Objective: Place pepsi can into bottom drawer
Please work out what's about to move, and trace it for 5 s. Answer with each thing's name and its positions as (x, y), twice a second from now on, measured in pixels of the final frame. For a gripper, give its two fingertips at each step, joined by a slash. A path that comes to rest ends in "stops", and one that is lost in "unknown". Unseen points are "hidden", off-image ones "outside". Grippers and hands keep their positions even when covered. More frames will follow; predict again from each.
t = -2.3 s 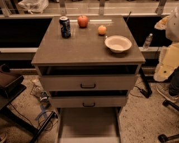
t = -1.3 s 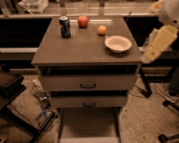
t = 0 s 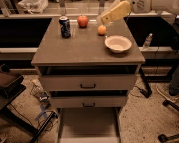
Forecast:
robot gripper with yellow fingers: (99, 21)/(119, 0) (90, 23)/(109, 0) (80, 25)/(100, 1) (74, 27)/(95, 1) (75, 27)/(95, 1) (66, 30)/(87, 7) (58, 31)/(81, 13) (56, 28)/(78, 15) (53, 25)/(73, 15) (55, 23)/(68, 16) (55, 22)/(66, 16)

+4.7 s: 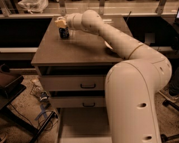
blue pepsi can: (63, 28) (63, 27) (67, 25) (73, 21) (80, 17) (92, 28) (104, 40) (113, 54) (120, 64) (120, 79) (120, 93)
robot gripper with yellow fingers: (55, 22)/(67, 16) (55, 22)/(66, 16) (59, 20)/(70, 13) (65, 16)/(76, 8) (70, 12)/(83, 3) (83, 23)/(97, 15) (95, 34)/(111, 26) (104, 49)/(120, 42) (112, 58)/(129, 53) (113, 73)/(129, 69) (114, 89)/(129, 84)

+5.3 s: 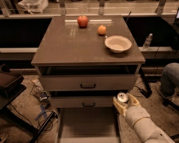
blue pepsi can: (120, 103) (118, 104) (113, 109) (109, 113) (107, 116) (105, 118) (101, 124) (98, 125) (94, 125) (90, 126) (87, 126)
robot gripper with yellow fingers: (114, 99)/(128, 95) (112, 100)/(125, 96) (107, 105)/(120, 101) (103, 109)/(115, 105) (101, 113)/(112, 108) (100, 115)/(110, 110) (96, 122)/(105, 117) (93, 122)/(102, 117) (90, 123)/(98, 118) (85, 124)/(93, 118) (83, 125)/(91, 118)

